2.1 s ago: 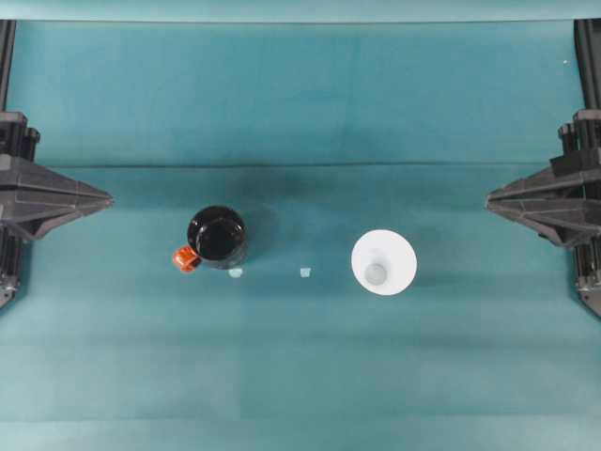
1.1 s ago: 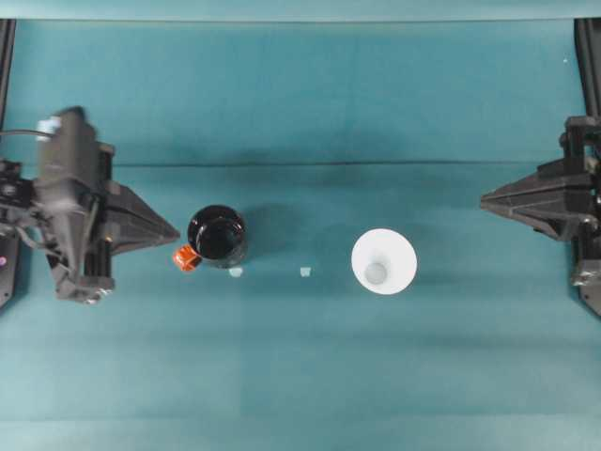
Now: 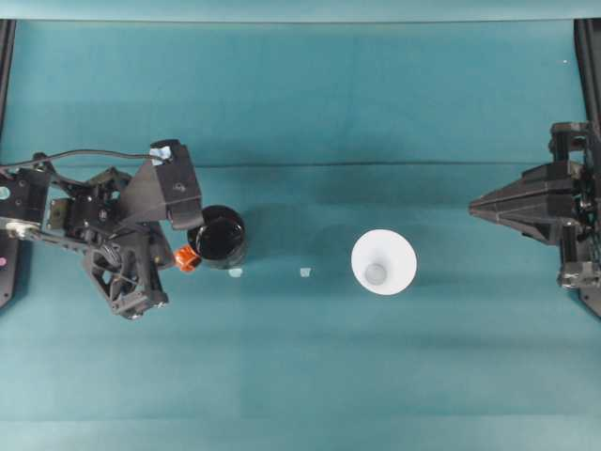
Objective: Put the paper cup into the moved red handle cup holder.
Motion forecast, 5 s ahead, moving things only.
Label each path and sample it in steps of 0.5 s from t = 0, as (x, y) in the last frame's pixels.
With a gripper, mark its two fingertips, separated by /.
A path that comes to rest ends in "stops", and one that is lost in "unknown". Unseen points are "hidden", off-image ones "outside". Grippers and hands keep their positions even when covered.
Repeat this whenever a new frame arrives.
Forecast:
black cup holder with red handle: (214, 240) (214, 240) (214, 239) (213, 234) (212, 229) (226, 225) (270, 237) (298, 251) (303, 258) (308, 259) (302, 252)
robot's left gripper: (178, 261)/(179, 264) (168, 239)/(192, 290) (178, 227)/(206, 273) (173, 234)/(201, 278) (190, 248)/(198, 261) (199, 241)/(206, 254) (245, 243)/(246, 260) (268, 255)/(268, 271) (273, 259)/(273, 275) (284, 261)/(284, 278) (277, 254)/(277, 270)

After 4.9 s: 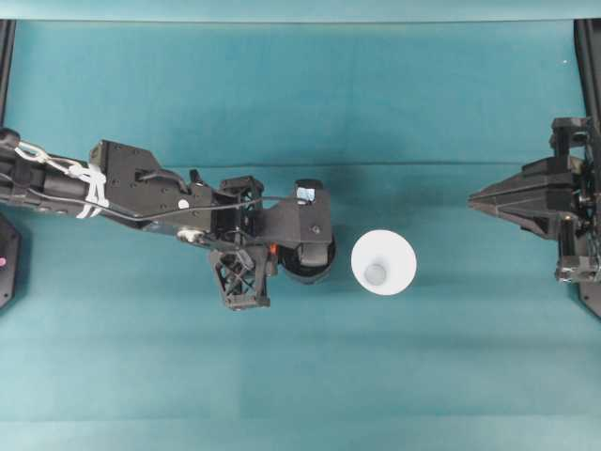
white paper cup: (384, 262) (384, 262) (384, 262) (384, 262) (384, 262) (384, 262) (384, 262) (385, 257) (387, 250) (360, 247) (326, 244)
robot's left gripper: (277, 254)/(278, 271) (274, 233)/(275, 290) (247, 221)/(248, 280) (199, 215)/(197, 278) (193, 212)/(190, 276) (193, 213)/(192, 277) (197, 214)/(198, 277) stops
robot's right gripper: (475, 200)/(475, 198) (475, 200)/(475, 198) (462, 208)/(463, 206) (428, 219)/(429, 216) (400, 225)/(402, 211) (384, 267)/(395, 203) (379, 277)/(390, 217) (386, 251)/(386, 249) (391, 245)/(391, 245) (334, 201)/(334, 201) (305, 213)/(305, 213)

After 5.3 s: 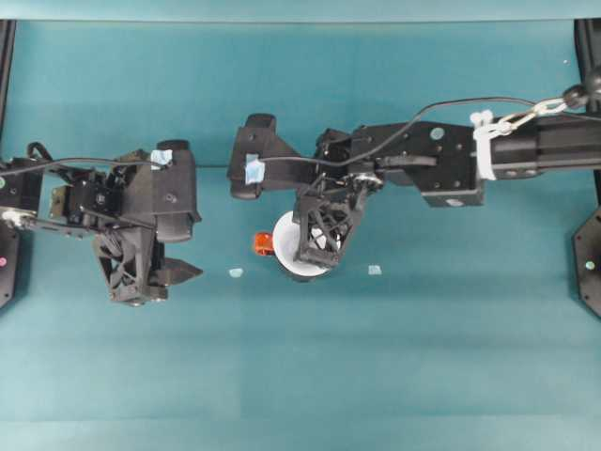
robot's left gripper: (203, 217)/(204, 280) (204, 218)/(205, 280) (204, 218)/(205, 280) (204, 218)/(205, 280) (204, 218)/(205, 280) (200, 220)/(201, 282) (188, 207)/(186, 269) (178, 200)/(176, 264) (178, 203)/(176, 265) (176, 204)/(174, 267) (173, 207)/(174, 268)
robot's right gripper: (305, 217)/(305, 217) (310, 221)/(310, 221) (308, 237)/(311, 218) (306, 270)/(315, 211) (319, 260)/(327, 196) (347, 252)/(354, 183) (374, 245)/(379, 172) (423, 244)/(425, 170) (427, 253)/(429, 181) (430, 256)/(432, 185) (432, 258)/(434, 188)

